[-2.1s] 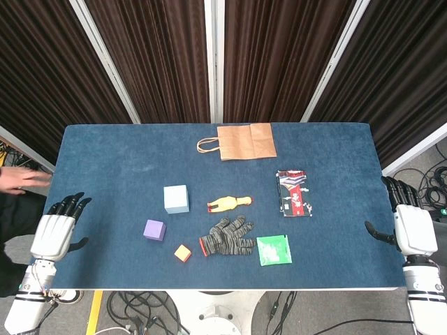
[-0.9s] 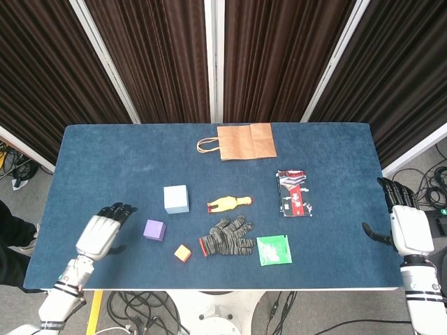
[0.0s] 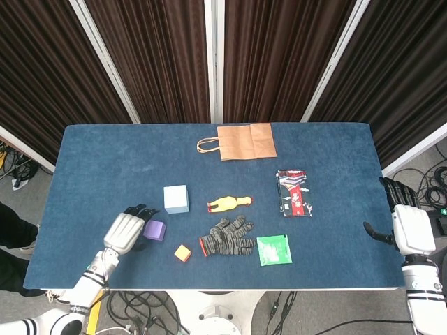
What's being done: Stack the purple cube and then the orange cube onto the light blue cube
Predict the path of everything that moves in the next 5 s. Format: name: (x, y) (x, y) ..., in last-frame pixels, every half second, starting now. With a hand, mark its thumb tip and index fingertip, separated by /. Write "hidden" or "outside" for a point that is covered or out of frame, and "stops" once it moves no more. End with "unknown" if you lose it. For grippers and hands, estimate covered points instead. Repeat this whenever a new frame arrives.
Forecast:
purple cube: (154, 230) (154, 230) (154, 230) (150, 228) (135, 211) (148, 196) (167, 193) (170, 192) (170, 192) (171, 192) (174, 193)
left robot hand: (146, 245)/(159, 211) (149, 245)/(162, 213) (152, 243)/(163, 212) (147, 239)/(158, 210) (134, 222)/(141, 193) (148, 206)/(155, 177) (167, 203)/(174, 175) (170, 201)/(176, 174) (170, 200)/(176, 173) (172, 201)/(177, 174) (175, 202)/(180, 175)
right robot hand: (365, 223)/(380, 178) (365, 222)/(382, 177) (366, 222)/(383, 177) (369, 221)/(385, 176) stops

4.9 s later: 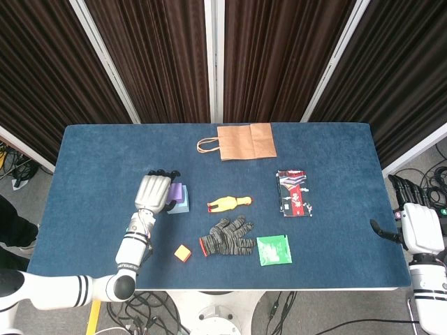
left robot hand: (175, 202)/(180, 174) (176, 203)/(180, 175) (152, 201)/(156, 161) (128, 216)/(133, 184) (133, 252)/(144, 229) (156, 264)/(169, 243) (170, 265)/(186, 246) (179, 267)/(197, 251) (182, 265)/(200, 249) (182, 262)/(201, 248) (181, 261)/(199, 248)
right robot hand: (371, 220)/(389, 175) (371, 221)/(388, 175) (372, 220)/(390, 175) (370, 220)/(387, 175) (369, 220)/(387, 175) (372, 218)/(390, 174) (377, 217)/(398, 172) (380, 215)/(402, 171) stops

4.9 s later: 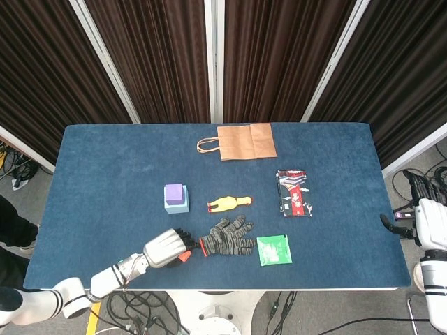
orange cube: (183, 253) (182, 253) (165, 243) (134, 212) (140, 193) (162, 190) (172, 191) stops
left robot hand: (182, 261)/(200, 248) (180, 260)/(198, 247) (165, 250)/(180, 234) (137, 219)/(146, 198) (143, 200)/(150, 177) (165, 198)/(174, 174) (176, 198)/(186, 176) (178, 198)/(188, 177) (177, 198)/(186, 177) (167, 198)/(181, 166) (125, 201)/(136, 160)
right robot hand: (381, 215)/(404, 170) (382, 214)/(404, 170) (382, 214)/(405, 170) (380, 215)/(402, 170) (378, 216)/(400, 171) (377, 216)/(397, 171) stops

